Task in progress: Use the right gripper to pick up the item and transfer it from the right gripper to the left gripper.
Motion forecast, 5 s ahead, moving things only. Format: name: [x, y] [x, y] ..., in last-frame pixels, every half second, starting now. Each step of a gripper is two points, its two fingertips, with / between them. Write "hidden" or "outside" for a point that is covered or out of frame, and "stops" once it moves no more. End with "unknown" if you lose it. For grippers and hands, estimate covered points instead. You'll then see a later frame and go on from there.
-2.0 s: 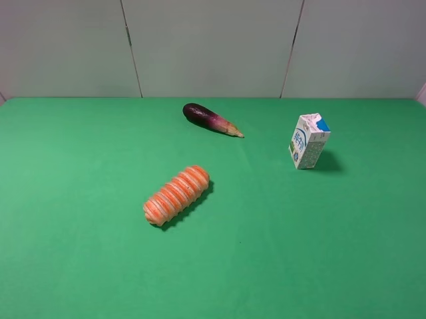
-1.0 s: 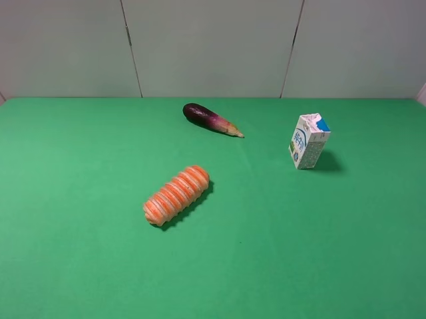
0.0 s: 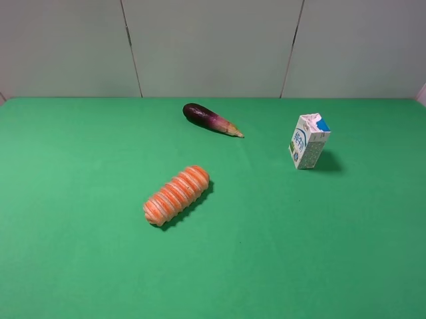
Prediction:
white and blue milk carton: [309, 141] [309, 141] [309, 141] [309, 141] [309, 141] [309, 141] [309, 141] [309, 141] [308, 141] [308, 140] [314, 115]
right gripper: outside outside outside [326, 93]/[386, 80] [295, 108]/[347, 98] [297, 129]/[344, 119] [289, 145]/[333, 136] [288, 148]/[329, 139] [299, 146]/[319, 140] [299, 144]/[319, 139] [305, 119]/[326, 113]

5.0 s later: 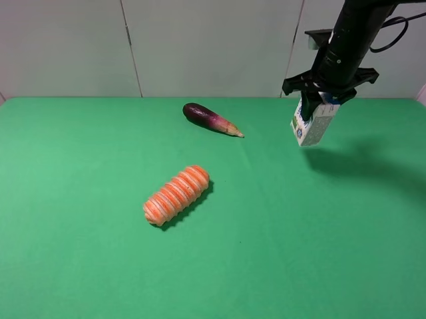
white and blue milk carton: [315, 116] [303, 102] [262, 108] [196, 124] [173, 121] [167, 102] [181, 92] [187, 97] [188, 98] [189, 98] [180, 97]
left gripper: outside outside outside outside outside outside [57, 206]/[23, 155] [94, 178]/[71, 128] [130, 168]/[117, 114] [162, 166]/[153, 105] [170, 157]/[157, 93]
right gripper: [306, 120]/[327, 114] [293, 104]/[317, 99] [254, 111]/[274, 101] [190, 135]/[206, 119] [170, 134]/[185, 117] [165, 118]/[179, 101] [181, 105]/[193, 89] [190, 111]/[199, 93] [191, 112]/[200, 94] [191, 114]/[201, 95] [184, 113]/[193, 94]

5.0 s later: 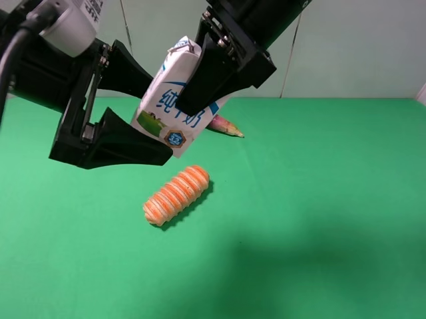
left gripper: [170, 157]/[157, 93] [172, 144]/[158, 92] [171, 131]/[160, 103] stops
right gripper: [184, 113]/[193, 94] [176, 110]/[186, 90] [176, 109]/[186, 90] [172, 113]/[183, 73] [191, 118]/[196, 62] [228, 81]/[238, 23] [291, 113]/[317, 60] [345, 155]/[386, 106] outside outside outside

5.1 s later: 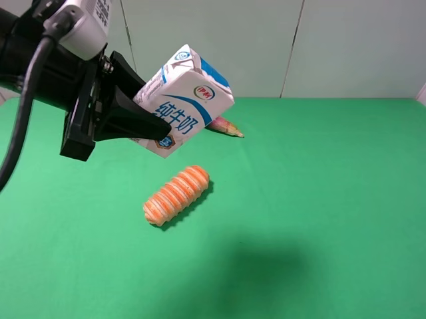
white and blue milk carton: [180, 101] [177, 99] [132, 89] [87, 79] [70, 97] [69, 131] [74, 145] [76, 150] stops
left gripper: [168, 132]/[158, 105] [167, 130]/[157, 105] [127, 116]/[117, 93] [87, 101]/[76, 82] [76, 112]/[63, 97] [81, 138]/[65, 127] [87, 150]/[70, 139] [95, 156]/[64, 139] [87, 138]/[53, 123] [45, 105]/[16, 90] outside

